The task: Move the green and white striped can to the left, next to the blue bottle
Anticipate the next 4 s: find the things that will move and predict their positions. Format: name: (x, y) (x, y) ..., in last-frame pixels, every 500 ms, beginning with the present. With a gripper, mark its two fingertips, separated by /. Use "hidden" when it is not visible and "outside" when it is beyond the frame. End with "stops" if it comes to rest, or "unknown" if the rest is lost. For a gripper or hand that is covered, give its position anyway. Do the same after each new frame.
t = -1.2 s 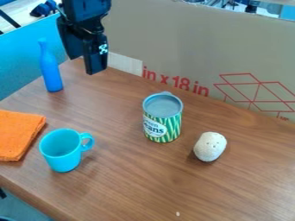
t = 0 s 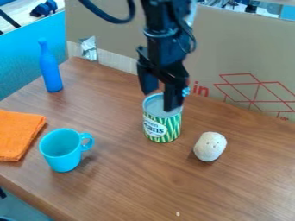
green and white striped can: (162, 117) (162, 117) (162, 117) (162, 117) (156, 116) (139, 112) (118, 106) (103, 102) (88, 98)
black robot gripper: (150, 92)/(173, 109) (158, 96)/(180, 114) (166, 100)/(187, 120) (167, 106)/(187, 126) (154, 108)/(174, 127) (128, 103)/(147, 121) (105, 96)/(126, 111) (90, 85)/(112, 99) (75, 74)/(98, 86)

